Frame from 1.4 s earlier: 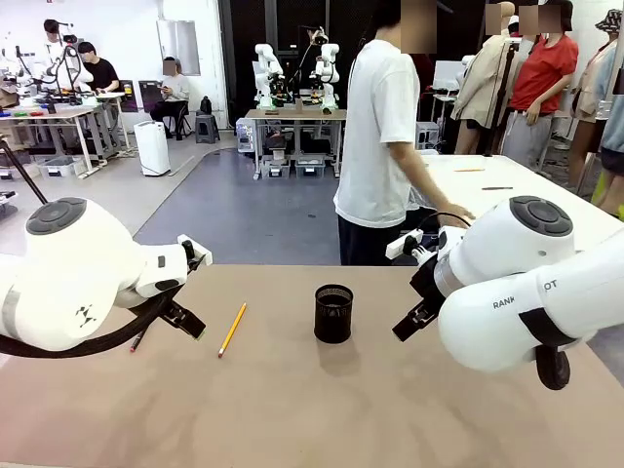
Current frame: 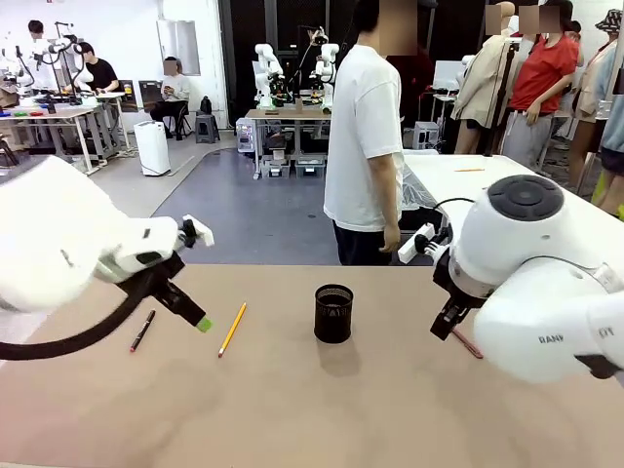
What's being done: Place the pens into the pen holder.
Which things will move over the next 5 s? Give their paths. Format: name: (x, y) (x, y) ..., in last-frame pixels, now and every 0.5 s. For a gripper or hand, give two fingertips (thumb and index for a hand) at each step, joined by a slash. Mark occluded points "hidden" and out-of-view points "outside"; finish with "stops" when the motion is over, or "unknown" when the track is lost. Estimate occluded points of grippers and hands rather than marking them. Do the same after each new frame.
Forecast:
hand on the left: (395, 247)/(382, 251) (398, 245)/(385, 246) (400, 243)/(388, 243) (403, 244)/(390, 244) (405, 246)/(393, 246) (406, 246)/(393, 247) (406, 246)/(393, 247) (405, 246)/(393, 247) (405, 246)/(392, 247) (409, 245)/(396, 247) (411, 245)/(398, 247)
robot's left gripper: (207, 332)/(182, 310) (185, 313)/(165, 294) (192, 314)/(171, 295) (197, 308)/(181, 285) (175, 279)/(167, 256) (140, 254)/(132, 231) (139, 243)/(129, 223) stops
robot's right gripper: (470, 302)/(442, 334) (471, 307)/(441, 341) (474, 306)/(444, 339) (449, 309)/(418, 333) (451, 258)/(423, 282) (482, 231)/(461, 250) (489, 219)/(471, 231) (484, 222)/(466, 235) (486, 223)/(469, 235) (487, 223)/(469, 236) (484, 245)/(462, 258)

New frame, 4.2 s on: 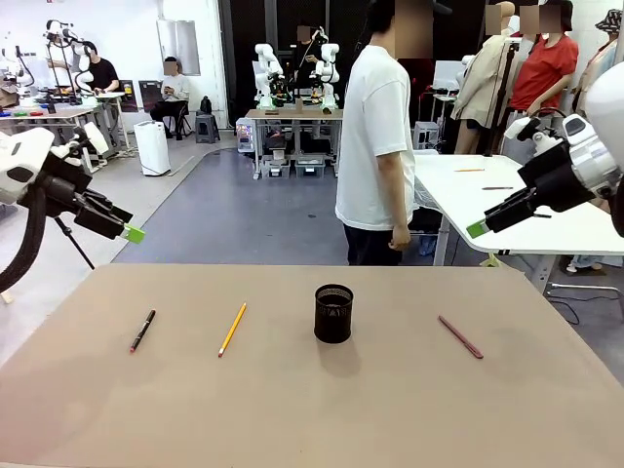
maroon pen: (460, 337) (460, 337) (460, 337) (460, 337) (460, 337) (460, 337) (460, 337) (460, 337) (460, 337) (459, 335) (437, 324)
yellow pencil: (469, 170) (469, 170) (469, 170) (469, 170) (469, 170) (469, 170) (467, 161) (443, 149) (433, 147) (438, 158) hidden
hand on the left: (406, 246)/(393, 247) (410, 245)/(398, 247) (411, 246)/(398, 247) (409, 247)/(395, 248) (397, 245)/(383, 246) (391, 244)/(377, 244) (407, 232)/(394, 236) (435, 164)/(435, 169) (437, 147)/(440, 152) (444, 157)/(448, 161) (440, 165)/(443, 170)
hand on the right: outside outside outside outside (458, 165)/(469, 168) (461, 169)/(471, 170) (460, 162)/(470, 162) (437, 147)/(443, 151) (429, 145)/(434, 150) (441, 153)/(448, 157) (466, 171)/(477, 176)
robot's right gripper: (486, 223)/(469, 236) (486, 225)/(468, 238) (488, 258)/(464, 271) (492, 276)/(468, 290) (490, 279)/(466, 293) (484, 308)/(458, 321) (481, 321)/(454, 332) (475, 329)/(448, 339) (463, 328)/(445, 334) (447, 328)/(442, 330) (430, 324)/(427, 325)

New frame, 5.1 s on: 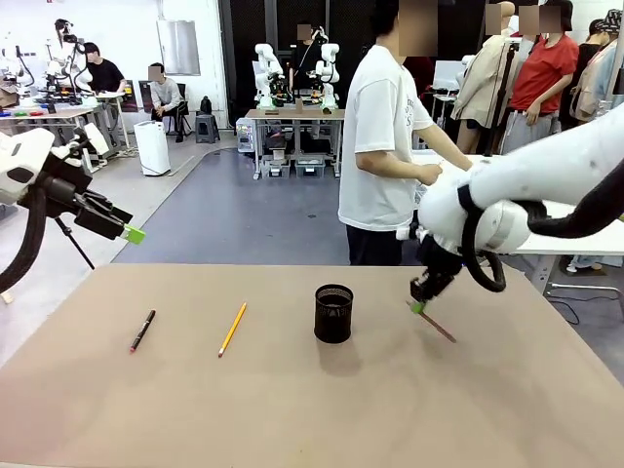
maroon pen: (431, 322) (388, 249) (366, 246) (358, 253) (349, 260) (338, 268) (335, 293) (334, 303) stops
maroon pen: hidden hidden (442, 146) (440, 147) (438, 147) hidden (429, 150) (431, 149) (429, 150) (426, 152) hidden
black pen with pink end: hidden (531, 214) (531, 214) (531, 214) (531, 214) (531, 214) hidden (430, 158) (425, 159) (421, 158) hidden
hand on the left: (439, 167)/(442, 172) (440, 167)/(444, 172) (437, 161)/(441, 165) (442, 151)/(446, 155) (458, 156)/(464, 160) (501, 203)/(510, 210) (470, 190)/(478, 196) (441, 164)/(446, 168) (426, 163)/(430, 167) (404, 202)/(400, 209) (393, 233)/(384, 240)
hand on the right: (472, 175)/(484, 180) (466, 161)/(475, 165) (442, 148)/(448, 152) (439, 148)/(445, 153) (437, 147)/(443, 153) outside (428, 151)/(432, 156) (432, 148)/(436, 154) (430, 150)/(432, 158) (427, 153)/(426, 161) (423, 160)/(421, 168)
robot's right gripper: (418, 315)/(416, 316) (377, 237)/(375, 237) (358, 232)/(358, 233) (357, 234)/(358, 235) (341, 247)/(342, 248) (330, 249)/(331, 250) (327, 250)/(330, 254) (329, 245)/(336, 255) (334, 240)/(341, 252) (336, 237)/(343, 249) (363, 221)/(364, 231)

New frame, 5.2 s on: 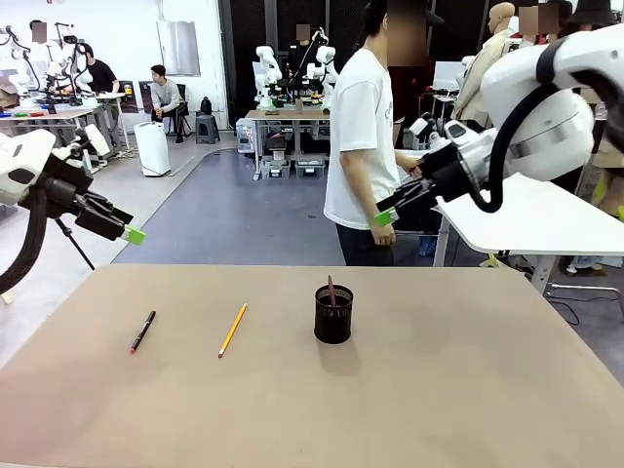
yellow pencil: hidden (410, 170) hidden (364, 203) (387, 207) (393, 211) (383, 211) (360, 213) (307, 237) (319, 294) (322, 301)
maroon pen: hidden (402, 172) (353, 186) (324, 206) (310, 253) (324, 299) (330, 305) stops
black pen with pink end: hidden (409, 173) hidden (363, 205) (389, 208) (396, 212) (389, 212) (388, 215) (406, 223) (398, 221) (389, 215)
hand on the left: (393, 237)/(385, 244) (393, 196)/(391, 204) (351, 183)/(352, 189) (317, 191)/(320, 198) (302, 229)/(305, 239) (329, 243)/(332, 253) (358, 205)/(358, 213) (353, 206)/(357, 213) (298, 218)/(302, 225) (317, 258)/(321, 264) (354, 208)/(351, 218)
hand on the right: (421, 164)/(419, 173) (402, 171)/(401, 179) (358, 183)/(354, 194) (359, 199)/(353, 209) (384, 204)/(382, 214) (392, 208)/(388, 216) (384, 208)/(379, 216) (382, 211)/(377, 220) (402, 218)/(397, 230) (393, 216)/(387, 230) (384, 211)/(378, 223)
robot's right gripper: (376, 215)/(375, 225) (424, 206)/(424, 218) (462, 183)/(464, 195) stops

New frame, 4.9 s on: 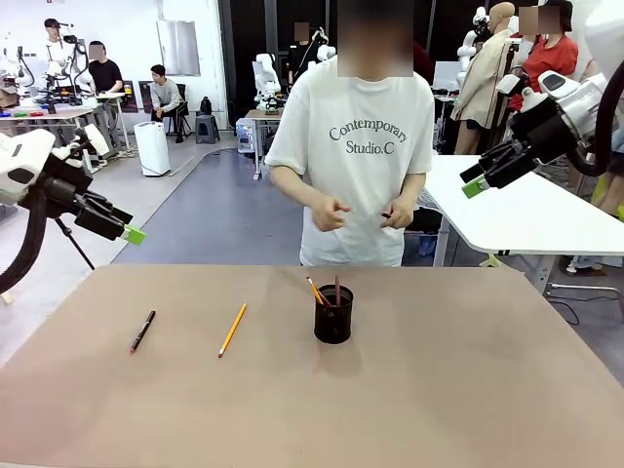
black pen with pink end: (393, 216) (378, 213) (365, 221) (319, 243) (323, 271) (327, 299) (328, 304) stops
hand on the left: (349, 208)/(344, 219) (371, 209)/(373, 214) (361, 213)/(363, 219) (306, 218)/(306, 227) (301, 241)/(299, 250) (296, 264)/(293, 272) (305, 266)/(299, 276) (300, 266)/(296, 275) (290, 260)/(289, 269) outside outside
hand on the right: (387, 212)/(381, 225) (375, 209)/(370, 219) (382, 219)/(378, 230) (392, 237)/(396, 252) (397, 249)/(401, 261) (403, 260)/(406, 270) (404, 262)/(408, 272) (399, 262)/(403, 272) (390, 262)/(394, 272) outside outside
robot's left gripper: (142, 243)/(131, 223) (134, 242)/(109, 224) (123, 247)/(87, 234) (126, 254)/(89, 242) (125, 255)/(87, 243) (134, 270)/(95, 262) (149, 287)/(112, 280) (151, 293)/(115, 286) (153, 300)/(117, 292) (156, 308)/(121, 302) (160, 318)/(126, 313)

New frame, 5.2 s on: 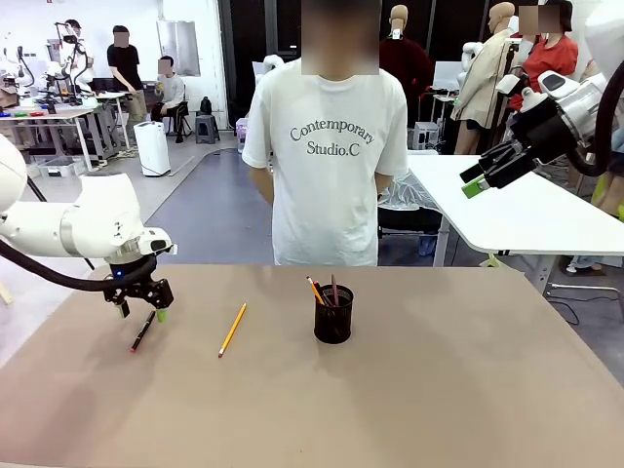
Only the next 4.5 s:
black pen with pink end: (142, 331) (142, 331) (141, 331) (144, 327) (158, 310) (165, 288) (166, 283) (169, 280) (182, 230) (190, 200)
robot's left gripper: (161, 322)/(127, 317) (159, 326)/(132, 323) (152, 325)/(142, 324) (152, 325)/(147, 324) (171, 303)/(167, 303) (183, 283)/(182, 282) (179, 277)/(180, 276) (182, 273)/(183, 272) (203, 218)/(204, 216) (191, 190)/(194, 187)

